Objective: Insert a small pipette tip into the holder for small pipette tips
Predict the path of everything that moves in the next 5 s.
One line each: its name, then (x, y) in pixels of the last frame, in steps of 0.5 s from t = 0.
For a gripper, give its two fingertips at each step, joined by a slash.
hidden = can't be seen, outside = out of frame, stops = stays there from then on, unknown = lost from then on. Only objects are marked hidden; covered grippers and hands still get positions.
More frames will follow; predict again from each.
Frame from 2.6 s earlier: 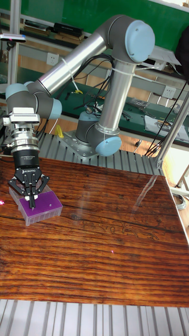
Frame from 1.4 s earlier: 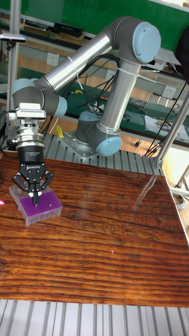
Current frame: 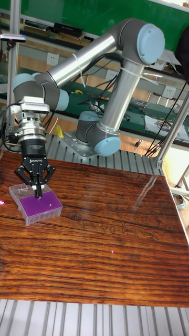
small clear pipette tip: (39, 198) (39, 197) (38, 200) (38, 200) (38, 201) (38, 201) (37, 201) (37, 201) (36, 201) (37, 203) (38, 204)
black two-finger gripper: (37, 197)/(41, 197) (37, 196)/(41, 195) (37, 197)/(40, 197) (36, 199)/(39, 199) (36, 200)/(39, 199) (36, 200)/(39, 200) (35, 200)/(39, 200) (35, 200)/(38, 200) (34, 200)/(38, 200) (35, 202)/(39, 201) (36, 203)/(39, 203)

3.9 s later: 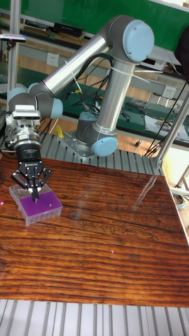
small clear pipette tip: (36, 201) (37, 202) (38, 203) (38, 204) (38, 205) (38, 205) (38, 205) (38, 206) stops
black two-finger gripper: (34, 200)/(38, 200) (35, 202)/(38, 201) (36, 203)/(39, 202) (36, 204)/(39, 203) (36, 204)/(39, 203) (36, 205)/(39, 204) (36, 205)/(39, 204) (36, 205)/(39, 205) stops

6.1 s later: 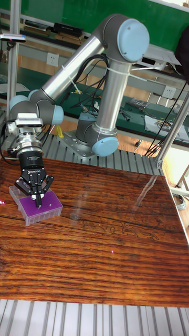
small clear pipette tip: (40, 207) (56, 220) (70, 230) stops
black two-finger gripper: (38, 207)/(41, 206) (39, 206)/(42, 205) (40, 205)/(42, 204) (40, 202)/(43, 202) (44, 199)/(47, 198) (48, 196)/(51, 195) (52, 194)/(54, 194) (55, 194)/(57, 193) (60, 194)/(63, 194) (66, 194)/(68, 194) (71, 195)/(74, 194)

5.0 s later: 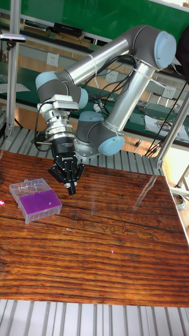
black two-finger gripper: (71, 195)/(74, 194) (74, 195)/(76, 194) (76, 196)/(79, 195) (75, 200)/(77, 199) (70, 207)/(72, 206) (67, 212)/(69, 212) (67, 213)/(69, 213) (68, 214)/(70, 214) (74, 222)/(75, 221) (74, 227)/(76, 226) (70, 227)/(71, 225)

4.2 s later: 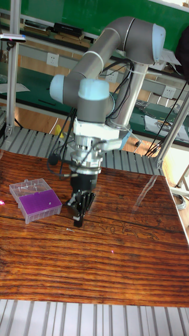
black two-finger gripper: (77, 227)/(79, 226) (73, 227)/(74, 225) (68, 226)/(69, 225) (67, 230)/(69, 227) (66, 232)/(68, 229) (65, 231)/(67, 228) (65, 230)/(67, 227) (65, 230)/(67, 227) (65, 231)/(67, 228) stops

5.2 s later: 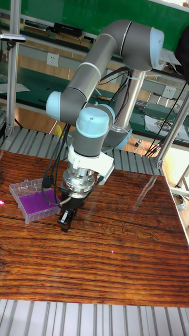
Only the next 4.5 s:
small clear pipette tip: (70, 230) (70, 230) (70, 230) (70, 229) (71, 226) (63, 218) (51, 206) (39, 193) (36, 192) (36, 194)
black two-finger gripper: (64, 232)/(66, 228) (64, 232)/(66, 228) (64, 231)/(66, 229) (65, 229)/(66, 227) (66, 226)/(67, 224) (58, 218)/(59, 216) (46, 204)/(47, 203) (33, 191)/(34, 190) (31, 190)/(31, 188) (33, 192)/(32, 190)

